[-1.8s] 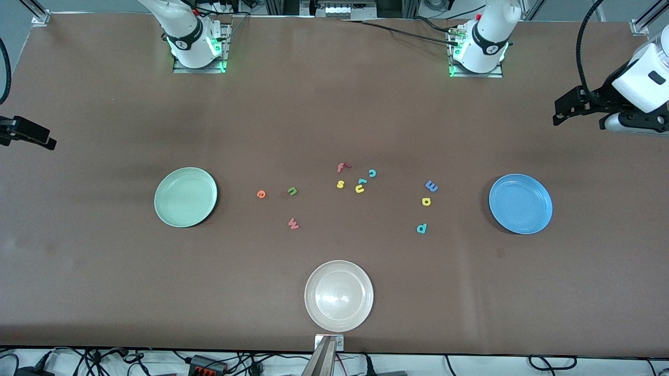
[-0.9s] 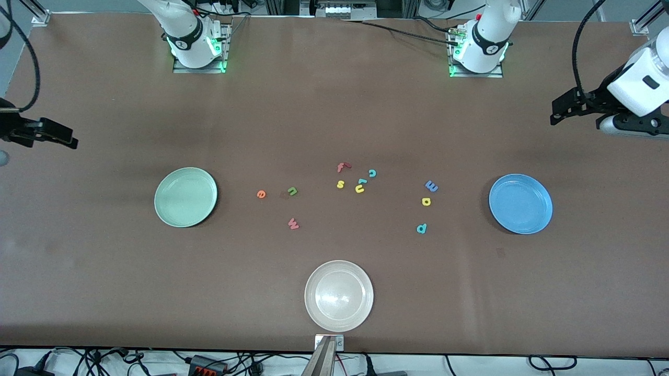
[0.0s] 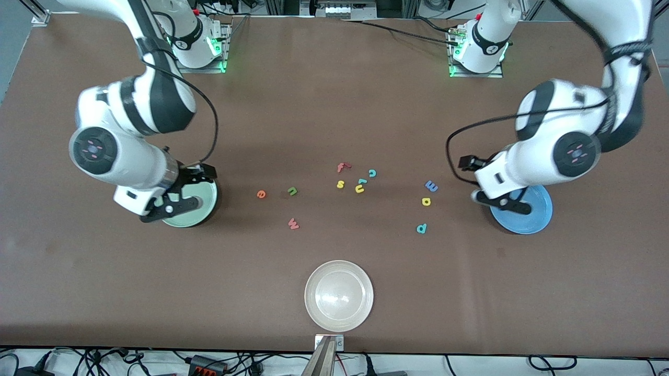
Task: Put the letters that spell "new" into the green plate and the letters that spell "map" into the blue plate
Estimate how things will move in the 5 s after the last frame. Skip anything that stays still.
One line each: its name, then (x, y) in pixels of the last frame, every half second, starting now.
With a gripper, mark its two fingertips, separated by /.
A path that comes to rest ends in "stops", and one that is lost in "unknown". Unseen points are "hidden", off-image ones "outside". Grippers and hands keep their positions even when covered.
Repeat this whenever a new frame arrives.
yellow letter a: (426, 202) (426, 202) hidden hidden hidden hidden hidden hidden hidden (504, 195) (504, 195)
robot's left gripper: (463, 168)/(495, 177) (436, 192)/(464, 200) (418, 197)/(445, 204) (414, 198)/(430, 202) (423, 200)/(430, 202) (472, 194)/(481, 196) (508, 195)/(516, 198) (496, 192)/(514, 198) (464, 185)/(492, 185) (438, 187)/(460, 175) (416, 184)/(434, 173)
robot's right gripper: (178, 191)/(211, 181) (219, 203)/(245, 193) (239, 203)/(264, 196) (247, 191)/(269, 188) (249, 193)/(268, 193) (252, 193)/(270, 192) (257, 193)/(271, 193) (259, 194)/(266, 194) (211, 197)/(219, 198) (195, 189)/(203, 190) (191, 192)/(204, 193)

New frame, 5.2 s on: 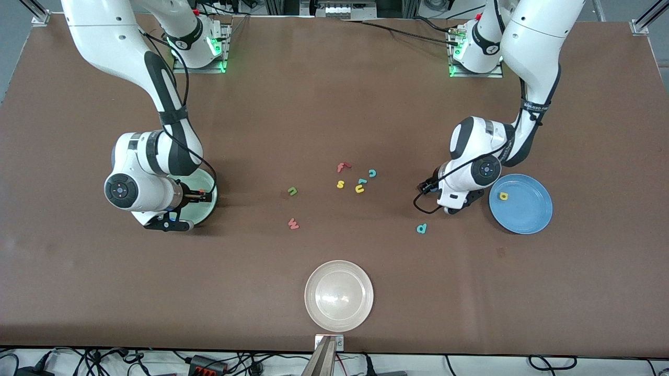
robot's left gripper: (421, 186)/(436, 176) (425, 188)/(433, 183) (431, 187)/(438, 183) (481, 188)/(490, 187) (526, 193)/(535, 194) (517, 195)/(537, 199) (478, 202)/(506, 214) (418, 217)/(445, 227) (411, 225)/(436, 233) (417, 228)/(427, 231) (437, 228)/(445, 230)
robot's right gripper: (187, 197)/(206, 198) (228, 198)/(250, 194) (269, 194)/(289, 190) (282, 193)/(300, 186) (287, 194)/(303, 188) (288, 195)/(302, 189) (289, 195)/(300, 190) (290, 196)/(297, 193) (250, 200)/(258, 199) (188, 197)/(197, 196) (171, 197)/(179, 196)

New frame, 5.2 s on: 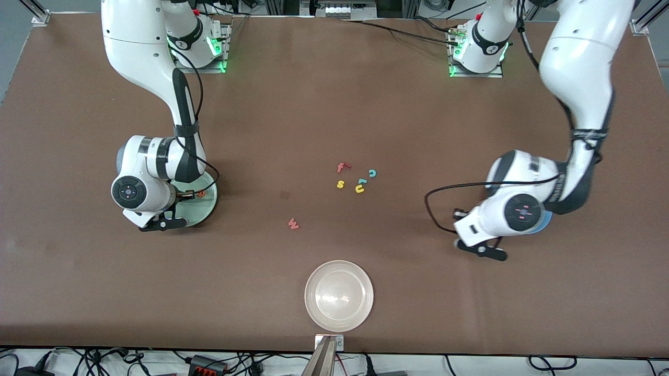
robot's left gripper: (462, 220)/(471, 223) (522, 204)/(530, 206) (515, 202)/(527, 206) (512, 205)/(541, 215) (548, 188)/(585, 198) (574, 152)/(616, 161) (569, 130)/(613, 137) (568, 128)/(611, 135) (563, 131)/(606, 138) (567, 135)/(610, 142) (567, 135)/(610, 142)
robot's right gripper: (174, 198)/(183, 198) (168, 212)/(195, 208) (233, 220)/(259, 208) (267, 229)/(287, 217) (282, 229)/(299, 217) (285, 230)/(301, 220) (287, 230)/(300, 221) (290, 229)/(297, 224) (267, 227)/(274, 222) (185, 215)/(193, 212) (177, 195)/(185, 193)

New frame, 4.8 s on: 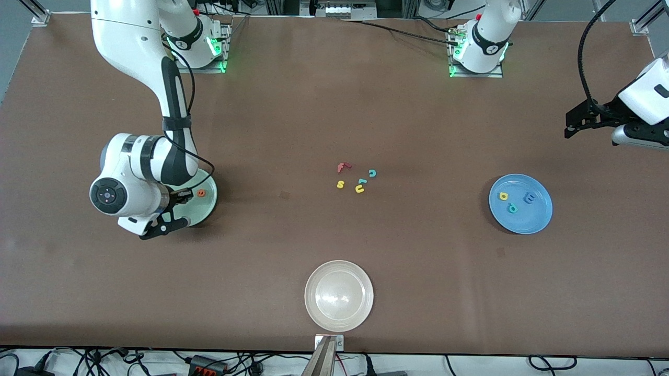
robot's right gripper: (176, 202)/(185, 200) (179, 192)/(187, 190) (182, 186)/(190, 184) (173, 191)/(195, 185) (138, 196)/(169, 190) (138, 195)/(171, 196) (97, 184)/(133, 185) (28, 158)/(65, 163) (3, 150)/(45, 155) (14, 141)/(56, 144) (27, 136)/(67, 138)

